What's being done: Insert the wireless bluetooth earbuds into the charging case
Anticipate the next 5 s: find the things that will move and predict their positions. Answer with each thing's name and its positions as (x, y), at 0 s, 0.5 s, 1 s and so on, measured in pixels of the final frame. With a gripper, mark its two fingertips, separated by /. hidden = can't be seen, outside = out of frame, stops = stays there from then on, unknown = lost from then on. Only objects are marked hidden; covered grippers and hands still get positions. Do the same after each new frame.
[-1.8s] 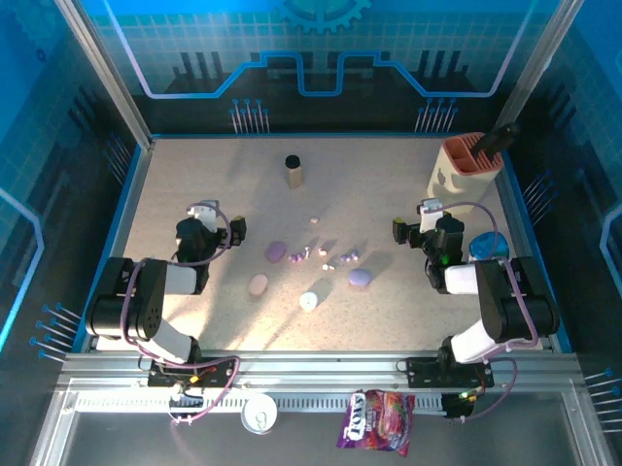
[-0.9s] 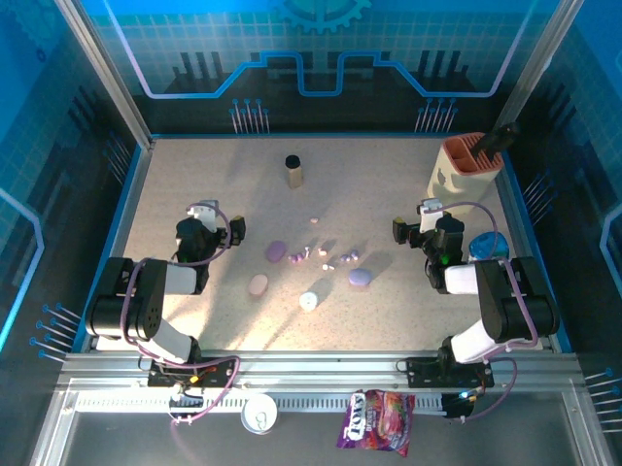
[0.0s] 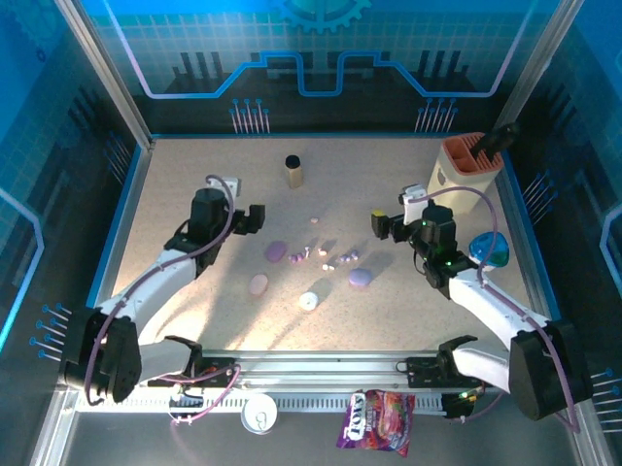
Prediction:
purple charging case: (276, 251) hidden hidden hidden hidden (310, 236) (312, 238) (316, 235) (325, 218) (327, 209) (327, 210)
robot's left gripper: (223, 203)/(257, 207) (256, 244)/(284, 258) (262, 253)/(281, 264) (270, 251)/(280, 257) (279, 240)/(289, 246) (305, 233)/(311, 243) (310, 233)/(315, 244) (304, 221)/(321, 251) (304, 207)/(324, 236) (314, 204)/(328, 235) (324, 204)/(332, 225)
robot's right gripper: (378, 211)/(411, 201) (340, 242)/(368, 230) (338, 244)/(366, 232) (340, 241)/(369, 233) (340, 227)/(362, 231) (321, 233)/(334, 239) (314, 235)/(320, 238) (324, 227)/(327, 229) (334, 212)/(335, 216) stops

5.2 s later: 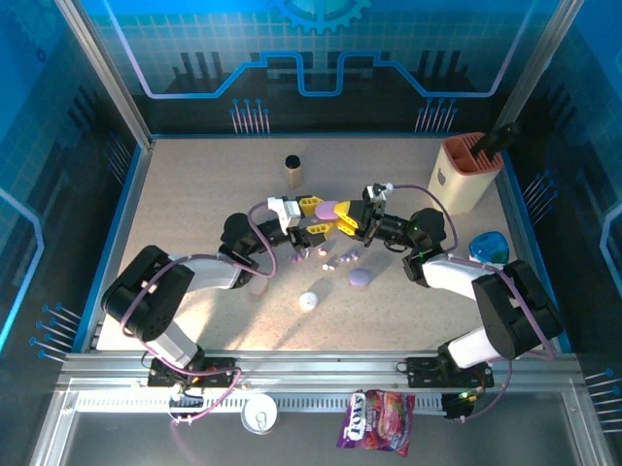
purple charging case: (328, 211) (328, 211) (328, 212) (328, 212) (329, 213) (329, 217) (328, 221) (328, 224) (328, 226) (323, 224) (308, 214)
robot's left gripper: (327, 205)/(334, 223) (330, 207)/(334, 223) (330, 207)/(335, 222) (332, 207)/(336, 223) (333, 210)/(336, 223) (333, 212)/(336, 224) (331, 224)/(333, 236) (332, 229)/(333, 241) (332, 230)/(333, 242) (328, 230)/(329, 242) (310, 217)/(313, 228)
robot's right gripper: (335, 211)/(333, 215) (335, 212)/(334, 216) (335, 212)/(334, 217) (336, 212)/(334, 216) (337, 213)/(334, 217) (353, 204)/(348, 220) (347, 223)/(361, 205) (332, 243)/(348, 211) (337, 225)/(358, 197) (344, 218)/(366, 193) (356, 239)/(379, 233)

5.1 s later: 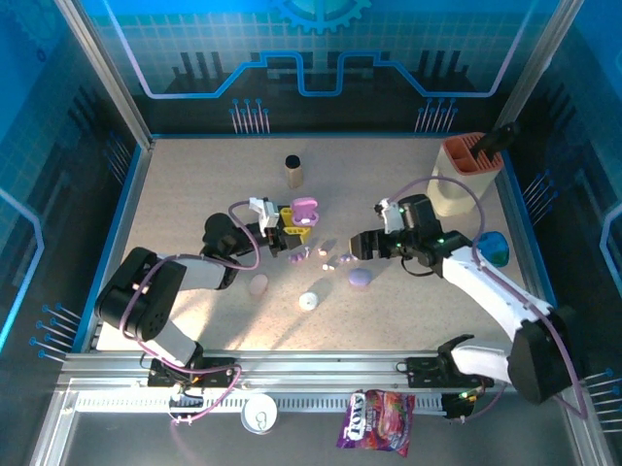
purple charging case: (304, 212) (292, 207) (280, 205) (270, 200) stops
purple earbud: (299, 256) (299, 256) (299, 256) (299, 256) (299, 256) hidden hidden (302, 257) (302, 257) (305, 258) (312, 256)
white earbud: (307, 251) (307, 251) (307, 251) hidden (307, 251) (307, 260) (307, 268) stops
robot's left gripper: (307, 216)/(310, 227) (296, 210)/(301, 221) (281, 207)/(286, 217) (273, 203)/(279, 214) stops
robot's right gripper: (353, 245)/(375, 241) (334, 251)/(347, 250) (304, 254)/(313, 253) (286, 249)/(296, 248) (287, 251)/(300, 248) (291, 261)/(304, 257) (296, 266)/(309, 263) (294, 249)/(307, 247) (295, 253)/(306, 251) (300, 254)/(305, 253) (312, 250)/(316, 249)

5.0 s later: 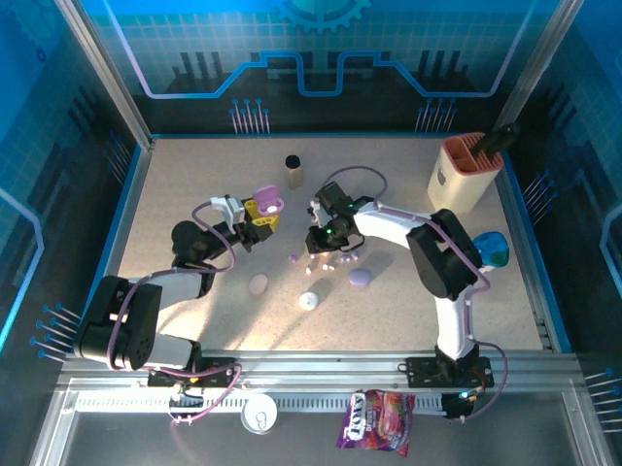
purple charging case: (269, 201) (271, 203) (279, 207) (287, 211) (292, 216) (297, 220) (297, 220) (294, 217) (280, 208) (275, 206) (274, 206)
purple earbud: (312, 256) hidden hidden hidden hidden (303, 225) (301, 226) (299, 222) (286, 213) (281, 210) (280, 210)
robot's left gripper: (272, 203)/(278, 214) (274, 206)/(279, 216) (279, 207)/(284, 217) (294, 217)/(299, 228) (300, 223)/(304, 235) (301, 225)/(304, 237) (301, 225)/(304, 237) (296, 220)/(299, 231) (281, 210)/(286, 221) stops
robot's right gripper: (311, 250)/(315, 250) (349, 239)/(352, 239) (362, 238)/(365, 237) (355, 226)/(358, 225) (320, 219)/(322, 217) (307, 220)/(308, 218) (303, 225)/(309, 217) (333, 209)/(348, 200) (319, 231)/(332, 231) (282, 240)/(293, 239) (279, 247)/(290, 246)

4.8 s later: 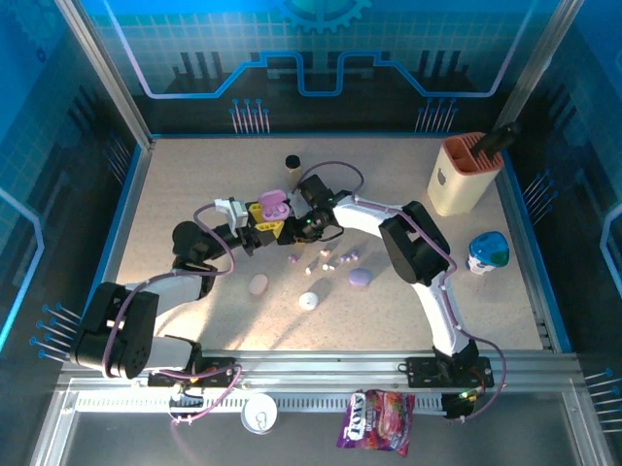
purple charging case: (274, 206) (273, 206) (262, 199) (240, 186) (215, 174) (212, 173) (212, 173) (223, 178) (266, 195) (281, 204) (283, 206)
purple earbud: (281, 210) (280, 210) (270, 202) (248, 190) (224, 176) (220, 175) (221, 175) (231, 180) hidden hidden hidden
purple earbud: (293, 258) (293, 258) hidden hidden hidden hidden hidden hidden (277, 208) stops
robot's left gripper: (278, 208)/(282, 219) (276, 208)/(281, 220) (276, 209)/(281, 220) (242, 190)/(250, 197) (215, 178)/(225, 183) (215, 178)/(225, 183) (215, 178)/(225, 183) (227, 182)/(236, 188) (271, 201)/(279, 209) (285, 207)/(292, 217) (285, 207)/(293, 217)
robot's right gripper: (278, 244)/(289, 243) (285, 256)/(296, 255) (283, 270)/(293, 268) (285, 256)/(297, 249) (280, 266)/(288, 254) (282, 266)/(289, 256) (286, 265)/(289, 260) (292, 255)/(297, 251) (281, 211)/(285, 210) stops

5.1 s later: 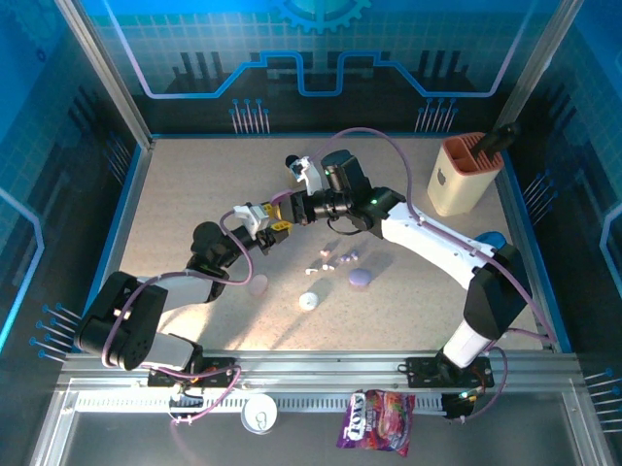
purple charging case: (283, 206) (283, 205) (283, 207) (284, 212) (285, 213) (287, 213) (289, 214) (297, 213) (333, 217) (344, 230) (349, 230)
robot's left gripper: (285, 207)/(293, 217) (285, 207)/(292, 217) (285, 207)/(292, 217) (285, 210)/(292, 220) (285, 211)/(292, 220) (289, 210)/(295, 220) (291, 210)/(297, 221) (288, 203)/(301, 224) (286, 218)/(307, 246) (289, 229)/(312, 255) (269, 238)/(299, 254)
robot's right gripper: (278, 211)/(282, 209) (277, 211)/(285, 208) (279, 204)/(288, 200) (273, 196)/(281, 191) (285, 205)/(296, 200) (296, 205)/(305, 208) (289, 206)/(294, 210) (294, 209)/(296, 211) (338, 210)/(342, 213) (345, 225)/(351, 228) (352, 214)/(372, 219)

